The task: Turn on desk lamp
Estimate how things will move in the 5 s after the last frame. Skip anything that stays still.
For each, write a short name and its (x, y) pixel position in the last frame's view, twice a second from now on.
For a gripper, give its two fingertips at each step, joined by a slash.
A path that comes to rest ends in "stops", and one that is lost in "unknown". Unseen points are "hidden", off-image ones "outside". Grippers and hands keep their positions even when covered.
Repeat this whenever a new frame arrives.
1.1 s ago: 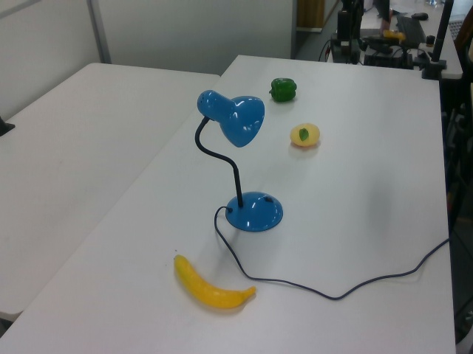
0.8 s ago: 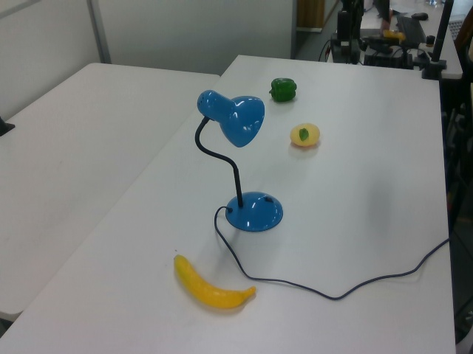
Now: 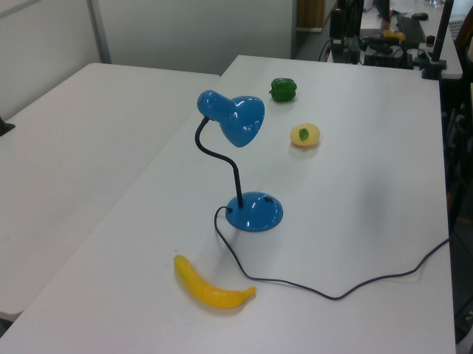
gripper: (350, 37)/(339, 52) (347, 43)/(339, 55) (343, 53)/(343, 53) (331, 89)/(331, 89) (322, 132)/(322, 132) (311, 172)/(311, 172) (288, 192)/(288, 192) (273, 193)/(273, 193) (270, 195)/(270, 195) (266, 198)/(266, 198) (266, 199)/(266, 199)

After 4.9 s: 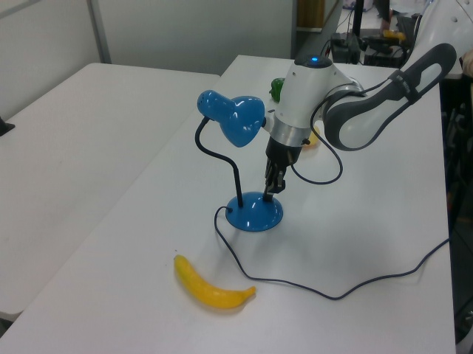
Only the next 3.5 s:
gripper: (266, 199)/(266, 199) (266, 199)/(266, 200) (260, 200)/(260, 201) (271, 201)/(271, 201) (303, 179)/(303, 179) (326, 118)/(326, 118) (342, 67)/(342, 67) (349, 55)/(345, 61)

